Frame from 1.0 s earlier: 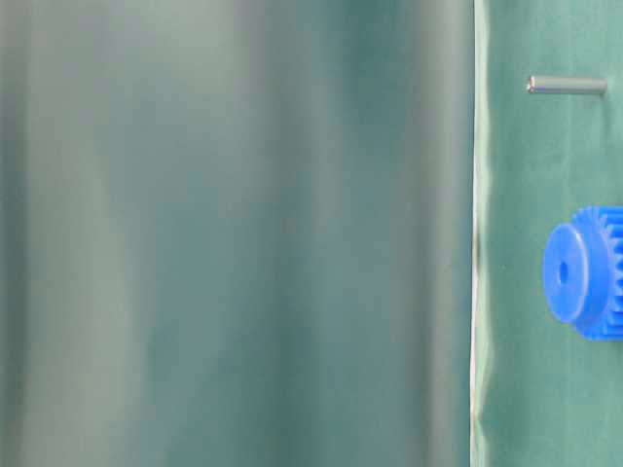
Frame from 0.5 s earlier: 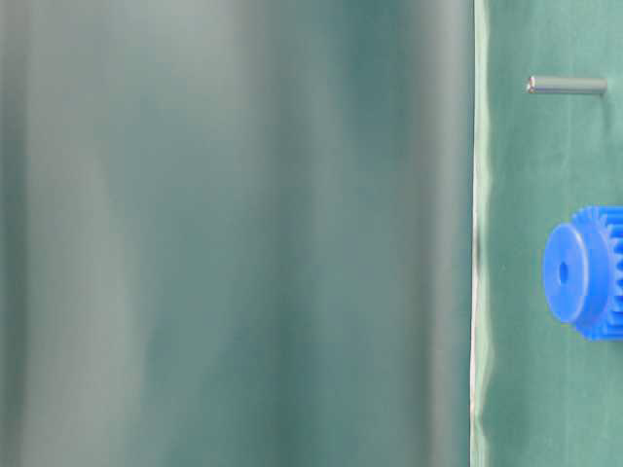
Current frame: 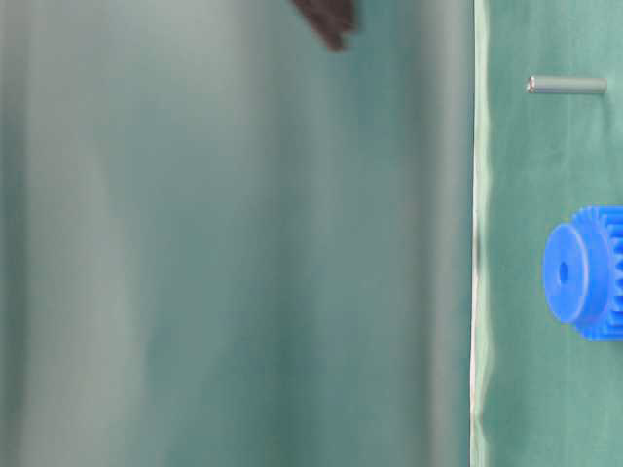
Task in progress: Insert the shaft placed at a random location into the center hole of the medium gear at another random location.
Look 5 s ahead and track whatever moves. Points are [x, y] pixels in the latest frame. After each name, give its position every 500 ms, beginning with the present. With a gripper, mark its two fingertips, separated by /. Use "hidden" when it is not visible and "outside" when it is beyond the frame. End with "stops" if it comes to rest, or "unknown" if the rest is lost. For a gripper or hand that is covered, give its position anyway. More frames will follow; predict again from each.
silver metal shaft: [567, 85] [567, 85] [567, 84] [567, 84] [540, 89] [506, 94] [473, 101] [469, 162] [474, 263] [473, 278] [471, 277]
black robot gripper: [351, 28]/[338, 47] [472, 69]/[446, 74] [541, 94]/[515, 92] [537, 97]/[526, 96] [509, 103]/[501, 101] [475, 109]/[468, 108] [441, 116]/[435, 114] [436, 179]/[430, 177] [438, 283]/[432, 280] [436, 297]/[431, 294] [433, 296]/[427, 293]

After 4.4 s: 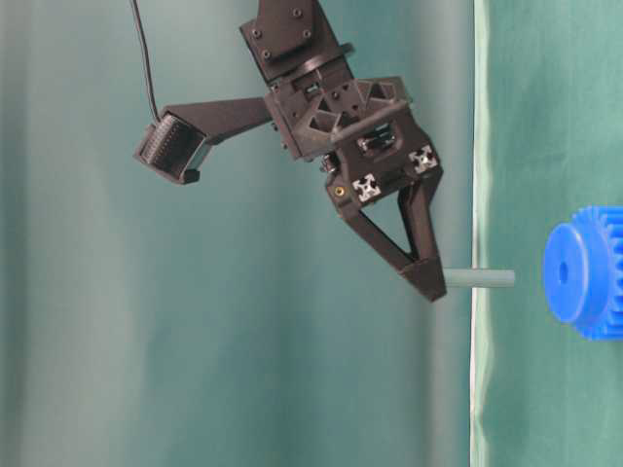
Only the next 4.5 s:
silver metal shaft: [473, 278] [472, 277] [470, 276] [484, 275] [520, 275] [544, 274] [581, 273] [585, 277] stops
black robot gripper: [437, 297]/[431, 294] [434, 296]/[428, 293] [430, 295]/[424, 292] [445, 295]/[440, 292] [488, 297]/[482, 294] [513, 294]/[507, 292] [550, 292]/[544, 289] [555, 300]/[549, 297] [558, 293]/[551, 290] [491, 305]/[472, 285]

